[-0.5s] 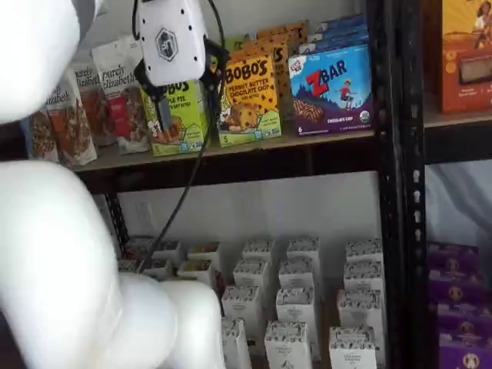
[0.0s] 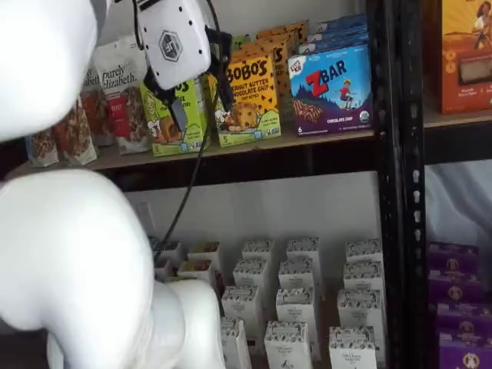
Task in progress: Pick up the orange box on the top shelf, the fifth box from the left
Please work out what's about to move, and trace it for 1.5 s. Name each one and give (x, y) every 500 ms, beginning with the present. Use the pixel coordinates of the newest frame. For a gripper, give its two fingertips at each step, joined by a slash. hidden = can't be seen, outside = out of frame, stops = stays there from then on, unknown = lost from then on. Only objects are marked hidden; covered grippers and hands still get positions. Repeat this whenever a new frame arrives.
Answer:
gripper: (188, 124)/(230, 106) (187, 123)/(229, 108) (181, 122)/(224, 112) (186, 112)/(228, 101)

